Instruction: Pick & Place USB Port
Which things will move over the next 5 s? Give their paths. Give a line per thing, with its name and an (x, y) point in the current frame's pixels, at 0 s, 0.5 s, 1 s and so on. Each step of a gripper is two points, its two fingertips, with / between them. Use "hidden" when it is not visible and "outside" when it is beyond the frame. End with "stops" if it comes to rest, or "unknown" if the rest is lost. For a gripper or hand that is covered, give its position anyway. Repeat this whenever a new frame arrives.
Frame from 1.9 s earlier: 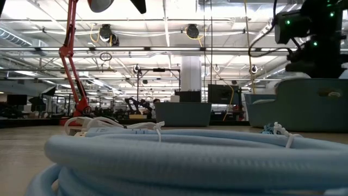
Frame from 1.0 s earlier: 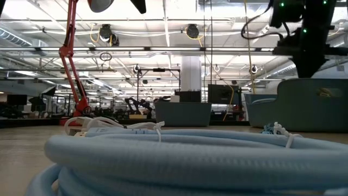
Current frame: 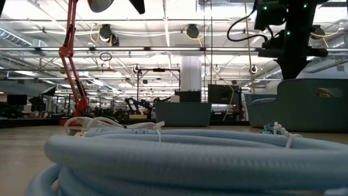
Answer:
white bundled cable: (110, 127) (110, 127) (110, 127) (110, 127) (110, 127) (110, 127) (110, 127) (110, 127) (110, 126) (155, 100) (180, 75)
robot's left gripper: (149, 6)/(149, 5) (147, 5)/(147, 5) (147, 5)/(148, 5) (148, 5)/(148, 5) (148, 5)/(148, 5) (149, 14)/(149, 14) (141, 65)/(143, 62) (146, 82)/(155, 73) (124, 119)/(129, 122) (166, 102)/(167, 101) (196, 61)/(197, 61)
robot's right gripper: (287, 80)/(287, 80) (295, 97)/(295, 97) (298, 102)/(298, 102) (282, 81)/(282, 81) (252, 52)/(252, 52) (270, 10)/(270, 10) outside outside outside outside outside

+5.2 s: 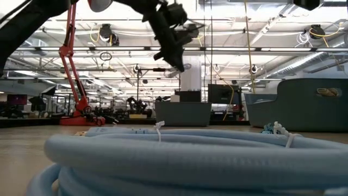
white bundled cable: (178, 70) (176, 84) (173, 95) (176, 105) hidden hidden hidden hidden hidden hidden hidden
robot's left gripper: (186, 63)/(187, 63) (176, 79)/(176, 79) (179, 90)/(179, 90) (182, 101)/(182, 102) (184, 91)/(185, 92) (192, 74)/(193, 73) (202, 58)/(202, 58) (238, 40)/(239, 39) (268, 5)/(270, 1) (239, 8)/(242, 4) (208, 78)/(215, 68)
robot's right gripper: outside outside (244, 1)/(244, 1) outside outside outside outside (278, 2)/(278, 2) outside outside outside

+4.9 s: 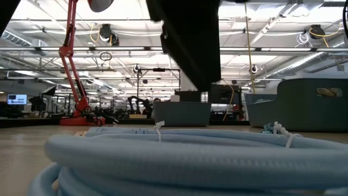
light blue coiled cable: (196, 164) (205, 160) (214, 144) (218, 86) (220, 39) (212, 37) (198, 43) (191, 45) (202, 45) (226, 43) (275, 54)
robot's left gripper: (211, 67)/(219, 54) (201, 110)/(206, 108) (192, 122)/(193, 122) (211, 52)/(213, 51) (213, 43)/(214, 42) (207, 37)/(208, 36) (193, 43)/(193, 43) (191, 43)/(190, 43) (194, 41)/(194, 41) (186, 41)/(186, 41) (180, 44)/(181, 44)
robot's right gripper: outside outside outside outside outside (261, 13)/(261, 14) (231, 18)/(238, 31) (210, 32)/(218, 45) (208, 36)/(213, 43) (235, 31)/(236, 32) (284, 37)/(285, 38)

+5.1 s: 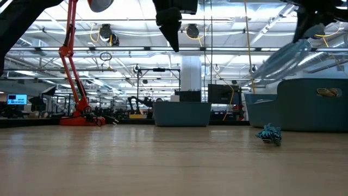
light blue coiled cable: (285, 58) (294, 78) (300, 86) (306, 95) (306, 95) (304, 93) (304, 93) (304, 93) (302, 95) (302, 97) (301, 99)
robot's left gripper: (180, 44)/(181, 44) (181, 44)/(181, 43) (182, 42)/(182, 41) (183, 41)/(183, 40) (184, 40)/(184, 39) (186, 40)/(186, 39) (189, 38)/(190, 36) stops
robot's right gripper: (291, 39)/(293, 40) (303, 56)/(304, 57) (328, 80)/(330, 80) (335, 83)/(337, 82) (332, 85)/(336, 83) (318, 79)/(330, 76) (294, 62)/(305, 62) (298, 70)/(298, 70) (297, 88)/(297, 88) (286, 74)/(286, 74) (301, 70)/(301, 70)

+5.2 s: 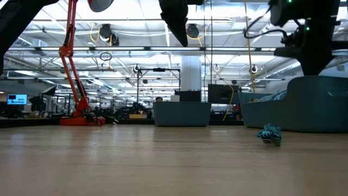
robot's left gripper: (189, 38)/(189, 36) (187, 39)/(187, 37) (187, 39)/(187, 37) (190, 37)/(192, 34) (192, 33)/(198, 29) (188, 31)/(194, 26) (187, 29)/(192, 25) stops
robot's right gripper: (307, 76)/(307, 76) (321, 94)/(321, 94) (293, 70)/(293, 70) (277, 55)/(277, 55) (244, 67)/(244, 67) (236, 91)/(236, 91) (242, 91)/(242, 91) (235, 94)/(235, 94) (241, 101)/(241, 101) (253, 102)/(253, 102) (231, 64)/(231, 64)

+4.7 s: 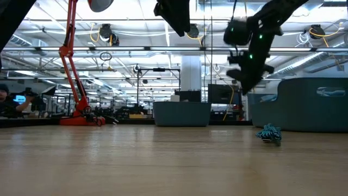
teal braided cable: (269, 134) (269, 134) (269, 134) (269, 134) (269, 134) (262, 131) (246, 127) (213, 50) hidden hidden hidden
robot's left gripper: (186, 28)/(191, 23) (188, 28)/(193, 23) (188, 27)/(194, 22) (189, 19)/(195, 12) (188, 15)/(195, 7) (188, 15)/(195, 7) (188, 15)/(195, 7) (164, 11)/(172, 10) outside outside outside
robot's right gripper: (247, 94)/(247, 94) (241, 39)/(241, 39) (297, 8)/(291, 20) (312, 66)/(289, 83) (282, 94)/(262, 97) (282, 128)/(264, 124) (271, 127)/(270, 126) (230, 60)/(230, 60) outside outside outside

